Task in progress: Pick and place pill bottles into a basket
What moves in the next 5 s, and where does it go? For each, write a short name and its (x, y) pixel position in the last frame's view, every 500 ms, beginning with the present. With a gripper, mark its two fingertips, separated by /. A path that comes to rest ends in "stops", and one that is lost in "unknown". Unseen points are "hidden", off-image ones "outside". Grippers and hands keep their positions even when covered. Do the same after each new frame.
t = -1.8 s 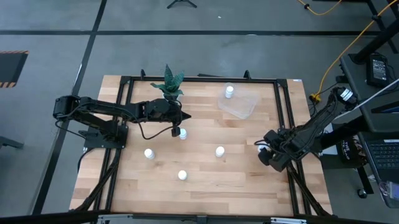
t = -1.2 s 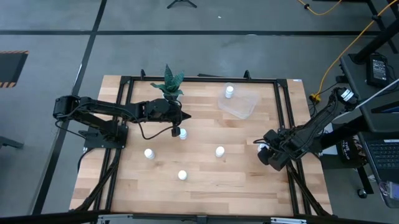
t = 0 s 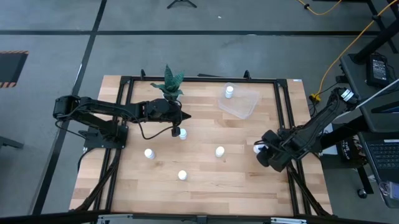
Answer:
white pill bottle: (259, 149) (253, 144) (249, 134) (241, 117) (240, 104) (241, 98) (240, 94) (239, 94) stops
robot's right gripper: (260, 149)/(263, 145) (255, 146)/(258, 141) (250, 137)/(254, 132) (241, 122)/(244, 117) (239, 104)/(243, 100) (241, 100)/(245, 96) (239, 96)/(243, 92) (238, 96)/(241, 93) stops

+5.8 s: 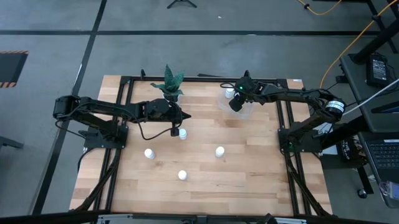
robot's left gripper: (191, 116)/(191, 117) (191, 116)/(191, 116) (191, 116)/(191, 117) (191, 116)/(191, 117) (191, 116)/(191, 116) (191, 114)/(191, 117) (193, 107)/(194, 116) (190, 125)/(189, 135) (174, 134)/(173, 144) (168, 138)/(167, 148) (169, 144)/(168, 154)
robot's right gripper: (236, 97)/(241, 93) (236, 98)/(241, 93) (236, 97)/(242, 92) (232, 91)/(236, 86) (231, 102)/(231, 102) (228, 119)/(228, 119) stops

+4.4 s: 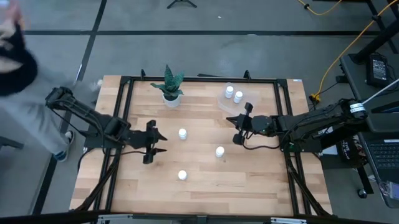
robot's left gripper: (167, 140)/(167, 150) (170, 142)/(169, 152) (159, 148)/(158, 157) (145, 156)/(147, 163) (140, 164)/(144, 170) (142, 164)/(147, 169) (146, 158)/(152, 164) (149, 157)/(155, 163) (150, 151)/(156, 158) (152, 149)/(158, 155) (152, 148)/(158, 155)

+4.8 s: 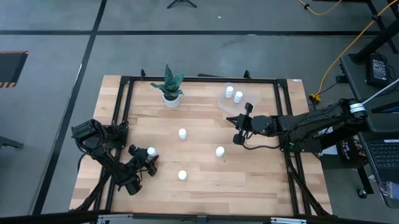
white pill bottle: (152, 152) (152, 152) (152, 152) (153, 153) (158, 152) (164, 146) (174, 140) (180, 131) (184, 126) (190, 124) (194, 121)
robot's left gripper: (151, 148)/(158, 155) (152, 149)/(157, 154) (153, 149)/(158, 154) (154, 150)/(158, 155) (160, 151)/(163, 157) (166, 146)/(168, 154) (178, 139)/(178, 147) (183, 131)/(182, 139) (187, 122)/(187, 129) (194, 122)/(194, 129) (197, 120)/(196, 127)
robot's right gripper: (227, 119)/(227, 119) (227, 119)/(227, 119) (227, 119)/(227, 119) (227, 119)/(227, 119) (226, 121)/(226, 120) (226, 120)/(226, 120) (226, 120)/(226, 120) (226, 120)/(226, 120) (223, 121)/(223, 120) (220, 126)/(221, 119) (205, 128)/(207, 117)

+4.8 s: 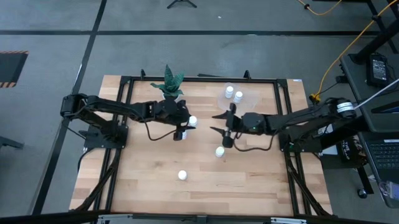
white pill bottle: (193, 121) (195, 121) (198, 121) (199, 121) (199, 121) (200, 121) (201, 119) (212, 108) (232, 99) (243, 98) (249, 100)
robot's left gripper: (196, 120)/(195, 127) (197, 119)/(197, 127) (201, 119)/(200, 127) (203, 119)/(202, 126) (203, 119)/(202, 127) (203, 120)/(202, 128) (198, 118)/(196, 127) (186, 112)/(186, 116) (180, 117)/(180, 117) stops
robot's right gripper: (210, 127)/(212, 118) (202, 126)/(204, 115) (198, 126)/(199, 115) (198, 126)/(199, 115) (199, 125)/(199, 117) (199, 124)/(199, 118) (200, 124)/(200, 118) (208, 111)/(209, 105) (230, 101)/(233, 96) (242, 99)/(247, 95) (245, 100)/(251, 98)

